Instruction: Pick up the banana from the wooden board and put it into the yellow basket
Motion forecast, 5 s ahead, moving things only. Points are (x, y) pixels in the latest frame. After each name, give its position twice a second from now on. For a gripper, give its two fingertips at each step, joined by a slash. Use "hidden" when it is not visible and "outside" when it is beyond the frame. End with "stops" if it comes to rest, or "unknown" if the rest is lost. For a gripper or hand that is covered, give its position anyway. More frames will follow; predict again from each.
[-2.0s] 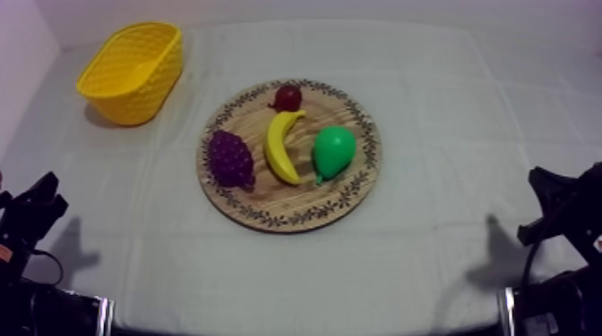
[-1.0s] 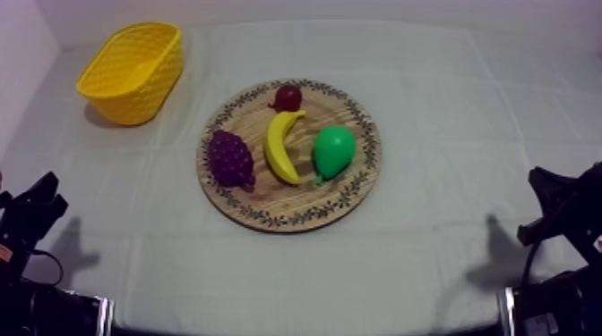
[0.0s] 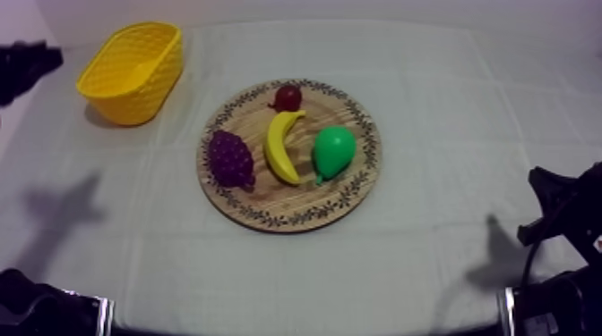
robot's left gripper: (59, 68)/(59, 68) outside outside (270, 56)/(271, 56) (266, 72)/(268, 72) (262, 76)/(276, 75) (244, 80)/(300, 81) (251, 108)/(305, 112) (254, 131)/(305, 138) (257, 138)/(306, 143) (263, 139)/(304, 144)

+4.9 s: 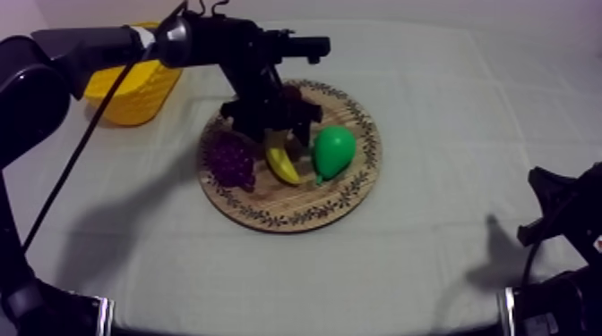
yellow toy banana: (280, 147) (273, 112) (265, 77) (258, 41) (170, 25) (119, 23) (118, 41) (118, 56) (121, 66) (123, 70) hidden
robot's left gripper: (262, 139)/(306, 145) (270, 142)/(292, 143) (272, 136)/(292, 138) (240, 44)/(263, 41) (124, 15)/(143, 7) (107, 33)/(125, 28) (110, 42)/(127, 39) (111, 58)/(127, 56) (121, 69)/(136, 67) (122, 72)/(139, 70) (123, 73)/(145, 71)

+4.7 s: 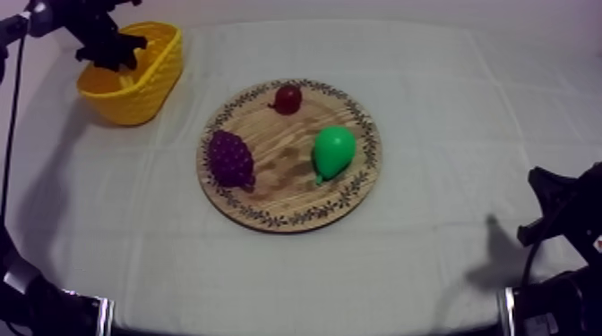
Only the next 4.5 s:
robot's left gripper: (123, 73)/(141, 71) (123, 72)/(145, 70) (126, 64)/(133, 63) (123, 49)/(124, 49) outside (14, 57)/(14, 57) (58, 154)/(58, 154) (55, 180)/(56, 180) stops

